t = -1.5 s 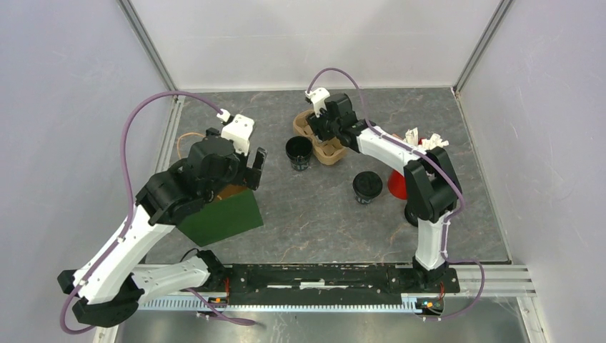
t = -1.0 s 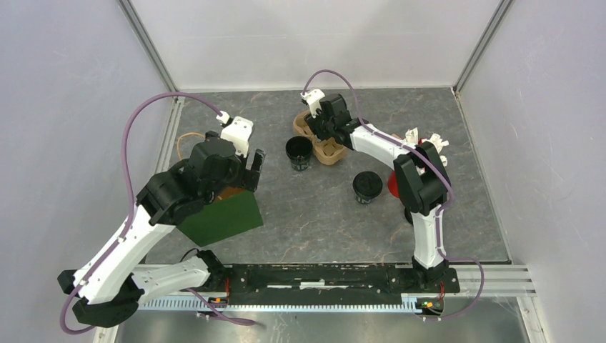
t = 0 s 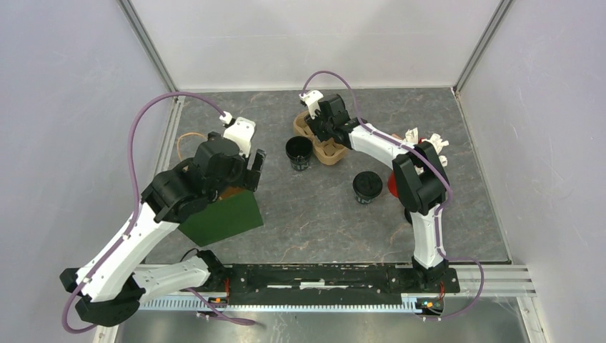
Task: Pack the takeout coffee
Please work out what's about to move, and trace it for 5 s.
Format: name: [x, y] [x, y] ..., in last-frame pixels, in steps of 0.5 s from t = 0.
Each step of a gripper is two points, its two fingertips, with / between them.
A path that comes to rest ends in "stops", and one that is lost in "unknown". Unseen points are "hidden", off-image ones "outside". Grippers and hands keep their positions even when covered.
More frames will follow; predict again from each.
green paper bag: [216, 201] [216, 201] [216, 201] [216, 201] [216, 201] [216, 201] [218, 197] [220, 193] [225, 189] stops
robot's left gripper: [229, 158]/[257, 169] [228, 158]/[256, 168] [227, 158]/[254, 167] [223, 161]/[250, 168] [223, 163]/[250, 169] [226, 163]/[251, 167] [246, 168]/[259, 171] [252, 170]/[264, 173] [260, 173]/[266, 175] [260, 172]/[271, 175] [257, 168]/[273, 173]

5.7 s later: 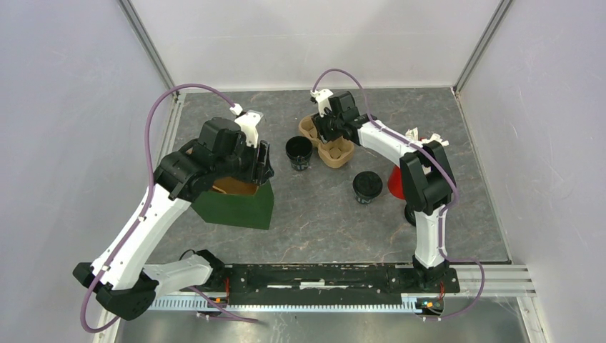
brown pulp cup carrier: [326, 140] [326, 140] [326, 139] [326, 139] [326, 140] [326, 140] [326, 135] [327, 132] [325, 117] [321, 109] [317, 114]
robot's left gripper: [257, 167]/[273, 173] [257, 167]/[273, 173] [257, 167]/[273, 173] [257, 167]/[273, 173] [257, 167]/[273, 173] [257, 167]/[273, 173] [257, 167]/[273, 172] [257, 166]/[273, 172] [235, 151]/[264, 158] [183, 150]/[215, 149] [159, 151]/[187, 141]
robot's right gripper: [320, 136]/[329, 130] [322, 136]/[328, 132] [323, 135]/[328, 131] [322, 134]/[329, 130] [321, 134]/[330, 129] [321, 137]/[330, 131] [323, 134]/[329, 130] [323, 133]/[330, 130] [326, 114]/[333, 110] [296, 113]/[303, 106] [307, 122]/[314, 115]

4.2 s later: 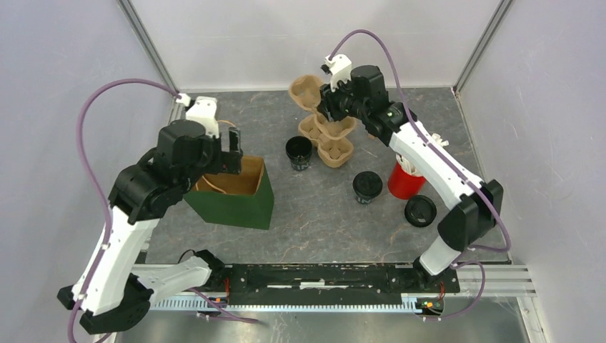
green paper bag: [225, 189] [225, 189] [225, 189] [235, 188] [251, 188] [268, 190] [275, 193] stops
brown pulp cup carrier: [323, 107] [319, 111] [315, 116] [316, 121] [319, 126] [317, 130] [293, 144] [280, 154] [277, 162] [277, 171] [278, 179]
robot's left gripper: [206, 148]/[239, 151] [170, 150]/[202, 145] [168, 155]/[193, 146] [177, 163]/[194, 158] [208, 160]/[208, 160] [232, 160]/[232, 160] [242, 162]/[244, 161] [229, 165]/[241, 161] [231, 163]/[237, 161] [240, 163]/[240, 163] [240, 164]/[240, 164]
robot's right gripper: [318, 108]/[325, 102] [299, 114]/[306, 108] [311, 125]/[318, 118] [318, 123]/[325, 115] [326, 129]/[333, 120] [320, 134]/[326, 125] [294, 149]/[298, 139] [281, 157]/[285, 147] [277, 160]/[282, 151] [277, 176]/[281, 167] [278, 185]/[282, 176]

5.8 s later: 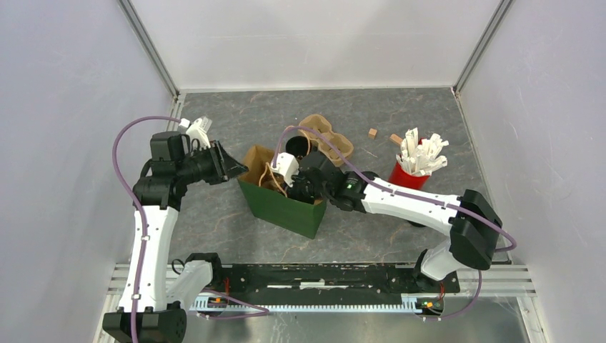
black lidded coffee cup: hidden hidden [367, 187] [367, 187] [367, 187] [367, 187] [367, 187] [367, 187] [367, 187] [363, 182] [353, 169]
robot's left gripper: [242, 169]/[247, 168] [235, 168]/[246, 165] [233, 162]/[245, 159] [237, 162]/[255, 159] [219, 170]/[242, 165] [222, 179]/[245, 175] [223, 181]/[246, 176] [223, 179]/[246, 174] [223, 178]/[246, 174] [222, 178]/[246, 173] [224, 172]/[247, 167]
robot's right gripper: [286, 198]/[291, 188] [280, 184]/[288, 170] [281, 172]/[291, 154] [321, 155]/[343, 135] [337, 157]/[364, 142] [355, 179]/[378, 169] [355, 182]/[378, 172] [357, 184]/[381, 173] stops

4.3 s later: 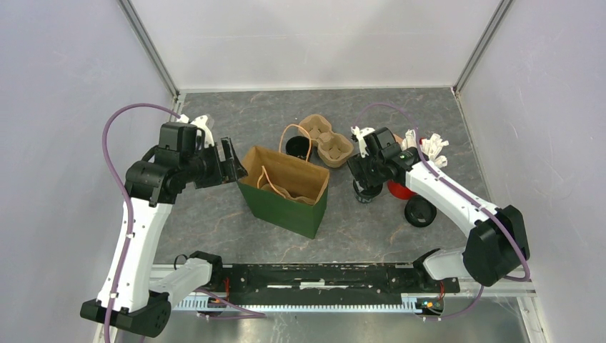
green paper bag: [283, 191] [283, 191] [283, 191] [284, 191] [286, 191] [300, 191] [293, 199] [287, 208] [293, 208] [297, 211] [294, 216]
black lidded coffee cup: [367, 187] [357, 174] [347, 161] [332, 153] [300, 167] [305, 172] [300, 196] [297, 219] [299, 217] [302, 218] [302, 223]
robot's left gripper: [223, 178]/[246, 173] [222, 174]/[245, 169] [230, 167]/[251, 162] [234, 163]/[252, 159] [254, 164]/[254, 164] [268, 160]/[268, 160] [248, 184]/[262, 179] [241, 200]/[256, 195] [255, 191]/[255, 191] [261, 192]/[261, 192] [249, 207]/[262, 210]
robot's right gripper: [358, 184]/[378, 175] [359, 187]/[378, 178] [359, 154]/[380, 143] [330, 159]/[348, 146] [299, 167]/[316, 152] [299, 172]/[315, 154] [293, 201]/[306, 178] [294, 225]/[304, 200] [293, 222]/[303, 196] [294, 221]/[302, 194] [299, 232]/[305, 205]

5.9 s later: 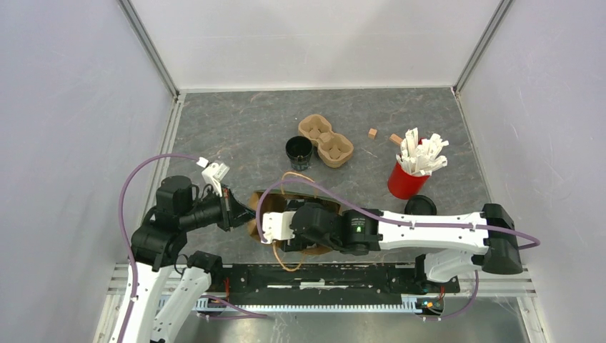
black lidded coffee cup: [302, 223] [302, 222] [302, 222] [308, 218] [316, 215] stops
robot's right gripper: [297, 230]/[298, 204] [298, 230]/[299, 205] [299, 228]/[299, 204] [308, 226]/[307, 202] [318, 223]/[316, 200] [318, 220]/[316, 197] [317, 218]/[315, 195] [319, 218]/[317, 194] stops

